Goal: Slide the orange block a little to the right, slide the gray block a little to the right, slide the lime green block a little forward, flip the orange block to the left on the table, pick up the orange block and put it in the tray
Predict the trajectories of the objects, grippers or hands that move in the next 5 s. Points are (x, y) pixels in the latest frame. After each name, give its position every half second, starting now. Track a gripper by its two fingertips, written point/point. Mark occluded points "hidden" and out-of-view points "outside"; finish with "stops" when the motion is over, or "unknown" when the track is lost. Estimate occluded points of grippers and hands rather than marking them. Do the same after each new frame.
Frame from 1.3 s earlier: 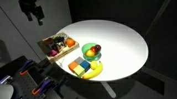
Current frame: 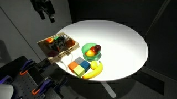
gripper: (52, 23)/(44, 20) (61, 22)/(53, 19) (61, 23)/(54, 20) (61, 25)/(54, 21) (62, 32)/(55, 28) (67, 40)/(59, 35) (72, 45)/(64, 40) (73, 53)/(66, 48) (74, 59)/(66, 54) (73, 60)/(65, 55) (73, 60)/(66, 55)

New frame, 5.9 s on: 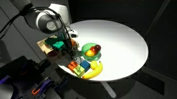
lime green block: (79, 71) (79, 71) (79, 71) (80, 72) (80, 72) (80, 72) (80, 72) (80, 72) (80, 72) (81, 73) (82, 74)
gripper: (72, 60)/(64, 56) (71, 61)/(64, 57) (72, 62)/(64, 58) (73, 62)/(65, 58) (73, 62)/(66, 58) (73, 62)/(65, 57) (72, 62)/(64, 58) (71, 63)/(64, 58) (72, 64)/(65, 59) (73, 65)/(66, 59) (74, 65)/(67, 59)

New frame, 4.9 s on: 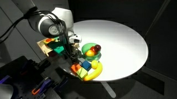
gripper: (74, 65)/(67, 59) (74, 65)/(67, 59) (73, 63)/(69, 56) (73, 62)/(71, 54) (73, 62)/(71, 54) (73, 62)/(72, 54) (73, 63)/(72, 55) (73, 62)/(74, 54) (74, 61)/(75, 53) (75, 61)/(77, 53) (75, 61)/(79, 53)

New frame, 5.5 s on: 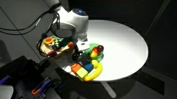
green bowl of fruit: (94, 52) (96, 52) (97, 52) stops
gripper: (76, 61)/(81, 54) (77, 61)/(83, 54) (78, 61)/(84, 54) (78, 62)/(85, 54) (77, 60)/(81, 52) (75, 61)/(78, 53) (73, 61)/(75, 53) (71, 63)/(72, 55) (70, 67)/(69, 58) (71, 69)/(69, 60) (73, 77)/(72, 66)

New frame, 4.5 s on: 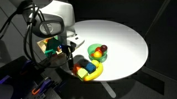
lime green block: (82, 74) (82, 74) (82, 74) (83, 74) (83, 74) (83, 74) (84, 74) (84, 73) (85, 72) (87, 71) (88, 70)
blue block: (90, 68) (90, 68) (90, 68) (90, 68) (90, 68) (90, 68) (91, 68) (91, 68) (91, 68) (93, 68) (95, 68)
yellow lemon: (95, 64) (95, 64) (95, 64) (95, 64) (95, 64) (95, 64) (95, 64) (96, 64) (96, 64) (98, 64) (100, 64)
gripper: (71, 70)/(69, 61) (73, 77)/(72, 66) (75, 87)/(74, 73) (75, 91)/(74, 76) (75, 91)/(74, 77) (76, 90)/(74, 76) (79, 90)/(76, 76) (79, 91)/(77, 78) (82, 89)/(79, 76) (84, 87)/(80, 75) (87, 85)/(82, 74)

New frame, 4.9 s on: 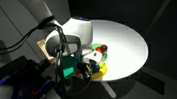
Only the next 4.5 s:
orange block: (78, 70) (78, 70) (77, 69) (75, 69) (73, 68) (71, 66) stops
gripper: (87, 85)/(82, 74) (87, 84)/(82, 73) (86, 82)/(81, 72) (83, 79)/(78, 69) (80, 76)/(75, 66) (78, 74)/(72, 65) (77, 72)/(70, 64) (76, 69)/(69, 62) (74, 69)/(67, 61) (73, 67)/(66, 60)

